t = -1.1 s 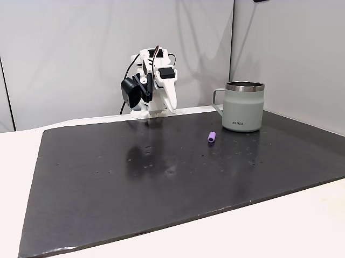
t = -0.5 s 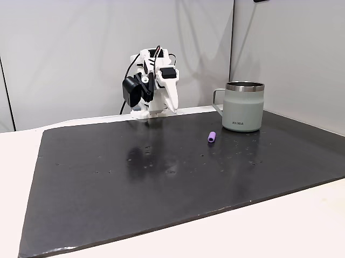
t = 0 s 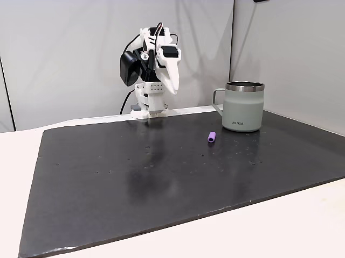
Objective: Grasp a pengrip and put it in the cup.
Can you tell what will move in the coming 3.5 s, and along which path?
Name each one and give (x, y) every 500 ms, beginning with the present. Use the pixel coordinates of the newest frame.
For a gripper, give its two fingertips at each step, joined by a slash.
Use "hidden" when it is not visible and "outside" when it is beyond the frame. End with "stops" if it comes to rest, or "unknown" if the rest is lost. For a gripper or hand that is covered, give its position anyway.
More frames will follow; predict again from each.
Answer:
purple pen grip: (212, 137) (212, 137) (212, 137) (212, 137) (212, 137) (209, 128) (217, 88) (228, 61)
white robot gripper: (174, 94)/(177, 90) (197, 96)/(202, 92) (201, 116)/(211, 115) (203, 130)/(222, 132) (204, 137)/(217, 139) (206, 130)/(213, 131) (214, 91)/(221, 91) (225, 63)/(232, 62)

